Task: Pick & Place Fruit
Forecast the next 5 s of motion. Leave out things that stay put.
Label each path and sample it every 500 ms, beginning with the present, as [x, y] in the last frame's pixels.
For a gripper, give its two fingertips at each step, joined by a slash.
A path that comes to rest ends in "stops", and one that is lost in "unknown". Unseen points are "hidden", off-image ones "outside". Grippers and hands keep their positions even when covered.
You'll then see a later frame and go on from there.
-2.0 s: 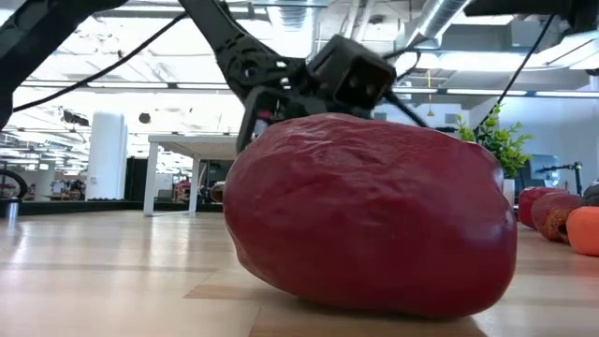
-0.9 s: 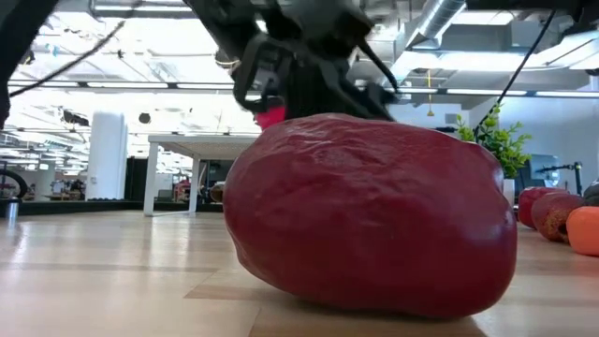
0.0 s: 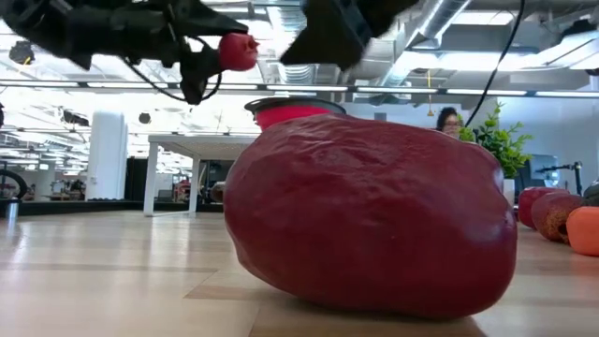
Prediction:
small red pomegranate: [238, 52] [228, 47] [228, 42] [235, 55] [254, 91] [269, 107] [267, 107] [261, 115] [278, 89] [315, 44] [283, 85]
robot's left gripper: [253, 57]/[250, 34] [243, 50]/[239, 24] [243, 47]/[239, 20] [244, 39]/[237, 11] [240, 24]/[221, 19] [275, 78]/[278, 103] [273, 88]/[278, 109] [274, 97]/[279, 108] [276, 118]/[281, 118] [320, 44]/[331, 40] [279, 90]/[291, 89]
robot's right gripper: [280, 62]/[303, 42] [222, 22]/[249, 22] [215, 31]/[241, 36] [220, 39]/[232, 41] [263, 96]/[274, 105] [260, 98]/[273, 112] [254, 91]/[268, 107] [259, 95]/[277, 117] [346, 139]/[365, 140] [373, 176]/[396, 179] [369, 165]/[392, 168]

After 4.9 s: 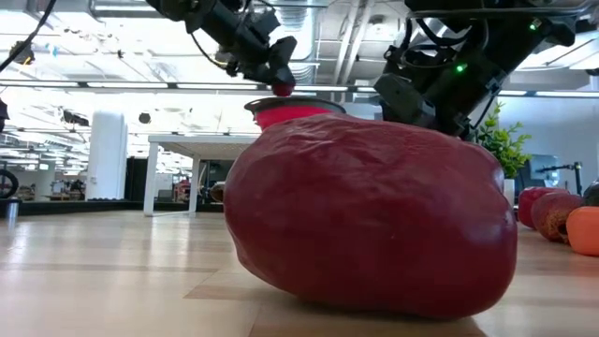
large dark red mango: [371, 215] [371, 215] [371, 215] [371, 215] [371, 215] [389, 212] [437, 209] [456, 210] [461, 213] [461, 213] [470, 211]
robot's left gripper: [283, 85]/[295, 84] [266, 107]/[280, 106] [266, 86]/[284, 83] outside [290, 122]/[225, 86] [367, 207]/[264, 161] [384, 220]/[425, 187] [388, 212]/[427, 183] [417, 182]/[460, 153] [422, 194]/[458, 177] [440, 207]/[475, 195]
robot's right gripper: [368, 165]/[392, 169] [363, 161]/[386, 165] [360, 159]/[384, 163] [345, 149]/[365, 151] [369, 94]/[382, 108] [382, 88]/[390, 110] [405, 90]/[403, 110] [414, 104]/[410, 118] [413, 104]/[409, 118] [413, 104]/[409, 118] [423, 89]/[416, 107]

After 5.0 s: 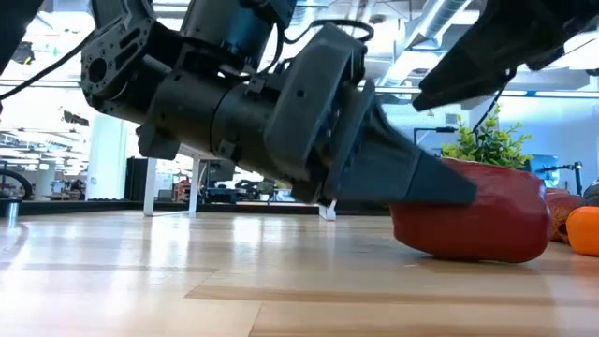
large dark red mango: [470, 211] [373, 68] [283, 12] [276, 65] [278, 92] [278, 98] [279, 104] stops
brownish red pomegranate: [559, 218] [559, 218] [559, 218] [559, 218] [559, 218] [559, 218] [559, 218] [559, 218] [556, 218] [553, 217] [546, 216]
robot's left gripper: [440, 207]/[475, 195] [375, 121]/[392, 106] outside [266, 78]/[277, 69] [275, 98]/[280, 100] [275, 96]/[280, 97] [271, 88]/[280, 88] [271, 41]/[280, 26] [284, 27]/outside [282, 97]/[280, 64] [282, 95]/[281, 60]
robot's right gripper: [423, 89]/[416, 107] [446, 46]/[439, 67] [382, 153]/[398, 146] [360, 158]/[381, 151] [352, 152]/[373, 146] [352, 148]/[373, 144] [351, 147]/[372, 143] [365, 128]/[380, 127] outside/[560, 149] outside/[597, 207] outside

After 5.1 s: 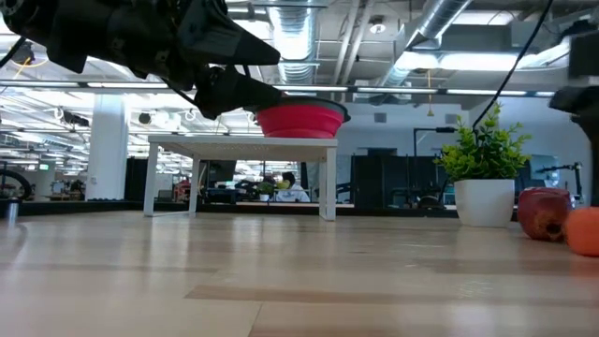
dark avocado: hidden [347, 43] [329, 66] hidden hidden hidden hidden hidden hidden hidden hidden
orange fruit: [593, 231] [545, 234] stops
robot's right gripper: outside/[597, 211] [339, 39]/[338, 51] [303, 29]/[314, 43] [304, 95]/[316, 100] [301, 97]/[316, 105] [302, 77]/[317, 85] [333, 92]/[346, 98] [324, 102]/[326, 102] [332, 56]/[332, 56] [462, 89]/[462, 90] [574, 179]/[546, 177]

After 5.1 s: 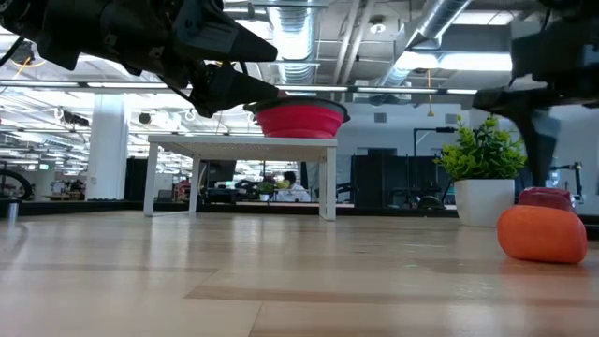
brownish red pomegranate: [544, 216] [479, 172] [414, 129] [352, 85] [313, 54] [314, 81] [314, 103] stops
orange fruit: [542, 234] [542, 234] [542, 234] [542, 234] [542, 234] [542, 234] [542, 234] [542, 234] [542, 234] [513, 213] [466, 178]
robot's right gripper: [597, 196]/[538, 187] [585, 242]/[505, 218] [536, 226]/[500, 213] [325, 59]/[329, 67] [295, 65]/[305, 72] [292, 89]/[304, 97] [294, 82]/[308, 90] [343, 18]/[342, 28] [538, 47]/[502, 66] [568, 215]/[490, 207] [532, 232]/[505, 226]

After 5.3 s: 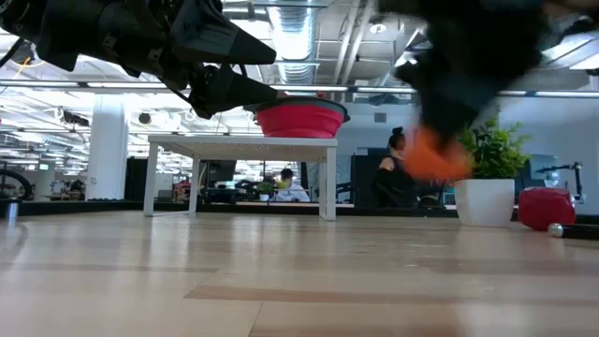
orange fruit: [437, 156] [350, 102] [298, 69] hidden hidden hidden hidden hidden hidden hidden hidden
red apple: [546, 209] [546, 209] [546, 209] [546, 209] [546, 209] [546, 209] [543, 208] [537, 207] [531, 206] [477, 131] [400, 21]
robot's left gripper: [278, 95]/[276, 59] [278, 95]/[276, 59] [277, 95]/[276, 61] [277, 95]/[276, 61] [277, 96]/[276, 60] [277, 97]/[275, 61] [277, 97]/[275, 61] [277, 97]/[275, 62] [276, 97]/[275, 62] [278, 83]/[275, 46] outside
robot's right gripper: [429, 149]/[415, 151] [295, 3]/[300, 8] [292, 85]/[298, 88] [291, 89]/[303, 95] [335, 30]/[336, 37] [516, 85]/[507, 92] [596, 175]/[593, 173] [527, 190]/[547, 183] [526, 222]/[537, 210] [434, 134]/[431, 150] outside/[352, 9]

